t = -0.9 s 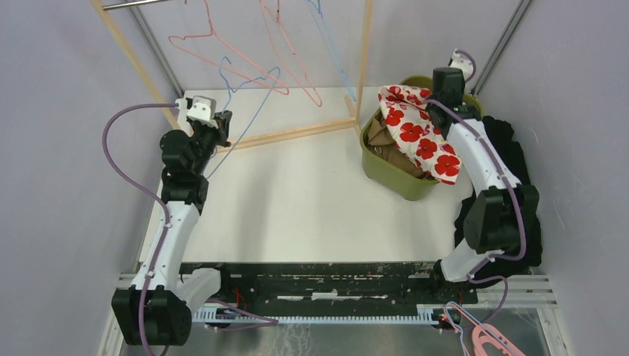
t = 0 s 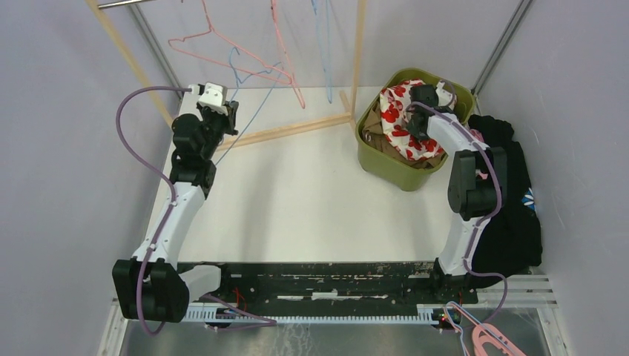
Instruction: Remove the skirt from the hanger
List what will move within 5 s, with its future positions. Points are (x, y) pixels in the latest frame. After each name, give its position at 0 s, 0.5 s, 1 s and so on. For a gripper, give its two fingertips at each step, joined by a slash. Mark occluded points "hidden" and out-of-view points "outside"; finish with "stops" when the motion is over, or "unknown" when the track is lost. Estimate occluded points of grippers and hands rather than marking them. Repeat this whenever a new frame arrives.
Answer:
light blue wire hanger: (247, 96) (235, 95) (222, 82) (209, 91) (191, 106) (176, 72) (168, 50) (175, 42) (178, 35) (176, 29) (171, 27)
robot's left gripper: (236, 102)/(236, 102) (225, 101)/(225, 101) (212, 94)/(212, 94) (205, 106)/(205, 106) (189, 119)/(189, 119) (175, 89)/(175, 89) (168, 65)/(168, 65) (172, 65)/(172, 65) (174, 58)/(174, 58) (171, 49)/(171, 49) (167, 46)/(167, 46)
robot's right gripper: (413, 134)/(416, 136) (400, 124)/(429, 130) (411, 90)/(443, 90) (404, 86)/(435, 86) (402, 83)/(432, 83) (399, 86)/(428, 86) stops

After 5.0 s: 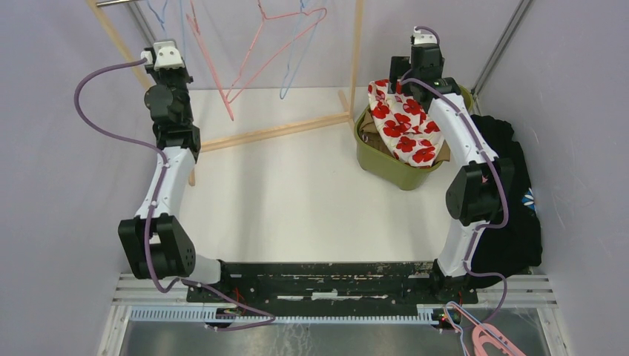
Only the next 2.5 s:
light blue wire hanger: (171, 27) (162, 24) (150, 29) (163, 55) (174, 62) (176, 64)
robot's left gripper: (167, 45)/(167, 45) (162, 46)/(162, 46) (154, 63)/(170, 60) (153, 68)/(186, 61) (203, 124)/(231, 119) (211, 136)/(240, 133)
robot's right gripper: (395, 85)/(423, 85) (395, 86)/(423, 87) (396, 86)/(423, 87) (392, 86)/(420, 87) (386, 93)/(414, 95) (382, 106)/(411, 104)

